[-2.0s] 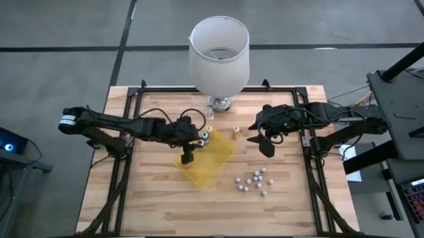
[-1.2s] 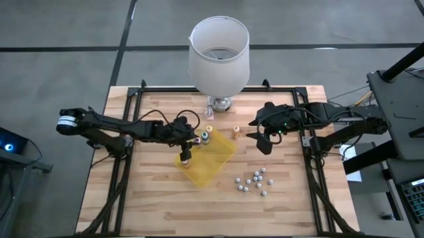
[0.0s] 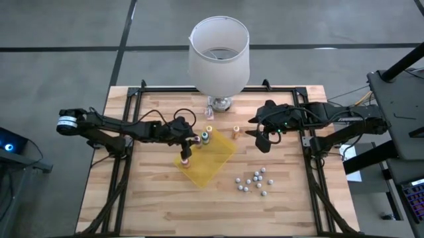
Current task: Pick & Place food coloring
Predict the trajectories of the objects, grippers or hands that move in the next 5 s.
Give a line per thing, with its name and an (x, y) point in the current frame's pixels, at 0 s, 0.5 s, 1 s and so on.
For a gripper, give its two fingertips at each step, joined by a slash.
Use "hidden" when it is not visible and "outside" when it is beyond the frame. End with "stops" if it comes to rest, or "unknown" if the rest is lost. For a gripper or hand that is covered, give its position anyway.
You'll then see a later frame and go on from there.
robot's left gripper: (198, 136)/(199, 140) (202, 140)/(203, 143) (202, 140)/(203, 144) (200, 139)/(200, 143) (199, 138)/(200, 143) (200, 136)/(201, 142) (203, 132)/(205, 138) (207, 140)/(207, 146) (205, 145)/(206, 152) (205, 145)/(206, 152) (199, 139)/(201, 146)
robot's right gripper: (246, 132)/(249, 123) (246, 132)/(248, 123) (246, 132)/(248, 123) (246, 132)/(248, 123) (245, 132)/(248, 122) (245, 132)/(248, 123) (246, 132)/(248, 123) (247, 138)/(249, 129) (250, 157)/(252, 148) (249, 158)/(251, 150) (249, 147)/(250, 138)

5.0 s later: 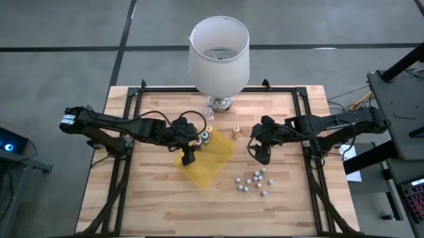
robot's left gripper: (199, 139)/(201, 146) (189, 126)/(192, 132) (186, 119)/(189, 124) (185, 117)/(189, 123) (184, 116)/(188, 121) stops
robot's right gripper: (249, 147)/(250, 138) (248, 146)/(250, 138) (249, 143)/(251, 135) (249, 139)/(251, 132) (250, 138)/(252, 131) (245, 139)/(246, 131) (236, 140)/(238, 133) (233, 138)/(235, 131) stops

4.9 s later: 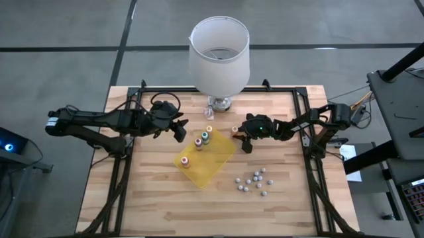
orange food coloring bottle: (234, 132) (234, 130) (234, 125) (233, 120) (231, 118) (225, 124) (216, 134) (208, 133) stops
robot's left gripper: (184, 114)/(188, 119) (185, 114)/(189, 118) (185, 110)/(189, 115) (187, 109)/(191, 115) (182, 107)/(185, 114) (188, 107)/(190, 114) (188, 113)/(191, 120) (193, 117)/(195, 124) (199, 120)/(202, 130) (203, 123)/(206, 134) (204, 123)/(207, 134)
robot's right gripper: (232, 136)/(233, 132) (232, 135)/(233, 131) (234, 127)/(235, 122) (232, 123)/(233, 119) (229, 122)/(229, 118) (223, 129)/(224, 124) (213, 137)/(213, 133) (208, 136)/(208, 131) stops

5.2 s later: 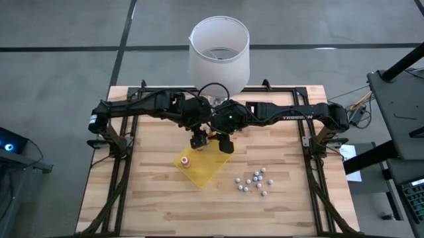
robot's left gripper: (204, 123)/(207, 134) (205, 124)/(207, 133) (207, 129)/(208, 134) (207, 127)/(208, 133) (207, 127)/(208, 133) (208, 126)/(209, 134) (206, 127)/(208, 134) (207, 128)/(207, 132) (205, 128)/(205, 133) (201, 128)/(202, 133) (199, 131)/(200, 135)
robot's right gripper: (209, 138)/(208, 133) (209, 138)/(208, 133) (209, 138)/(209, 134) (209, 138)/(208, 133) (209, 138)/(208, 133) (208, 138)/(208, 133) (209, 138)/(208, 133) (209, 138)/(208, 133) (208, 139)/(208, 132) (219, 141)/(218, 131) (233, 137)/(232, 129)

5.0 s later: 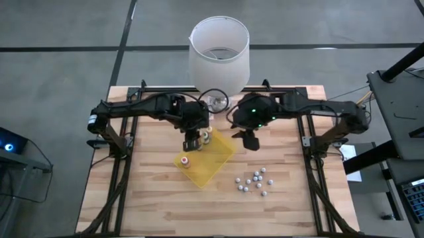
orange food coloring bottle: (201, 136) (198, 139) (194, 145) (192, 147) (193, 147) (192, 150) stops
robot's left gripper: (199, 131)/(200, 135) (197, 137)/(196, 141) (194, 143)/(193, 147) (193, 146)/(192, 150) (194, 144)/(194, 148) (193, 147)/(193, 151) (193, 147)/(193, 151) (194, 147)/(194, 151) (194, 146)/(194, 152) (194, 144)/(194, 150) (196, 142)/(196, 148)
robot's right gripper: (233, 137)/(232, 129) (241, 129)/(241, 129) (240, 130)/(240, 130) (240, 130)/(240, 130) (240, 130)/(240, 130) (240, 129)/(240, 129) (239, 128)/(239, 128) (238, 128)/(238, 128) (238, 128)/(238, 128) (238, 128)/(238, 128) (240, 132)/(240, 132)

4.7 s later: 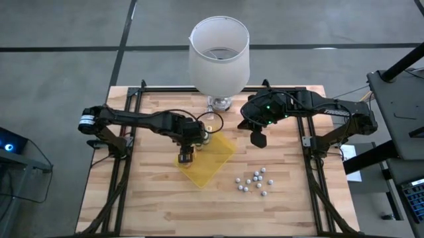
robot's left gripper: (194, 142)/(194, 149) (196, 140)/(196, 146) (198, 136)/(198, 143) (201, 135)/(201, 142) (205, 135)/(205, 142) (206, 134)/(206, 141) (196, 130)/(196, 137) (187, 123)/(189, 129) stops
robot's right gripper: (238, 128)/(238, 128) (244, 139)/(244, 139) (255, 155)/(255, 155) (267, 172)/(267, 172) (272, 174)/(272, 172) (272, 171)/(272, 163) (270, 172)/(269, 163) (264, 173)/(262, 165) stops

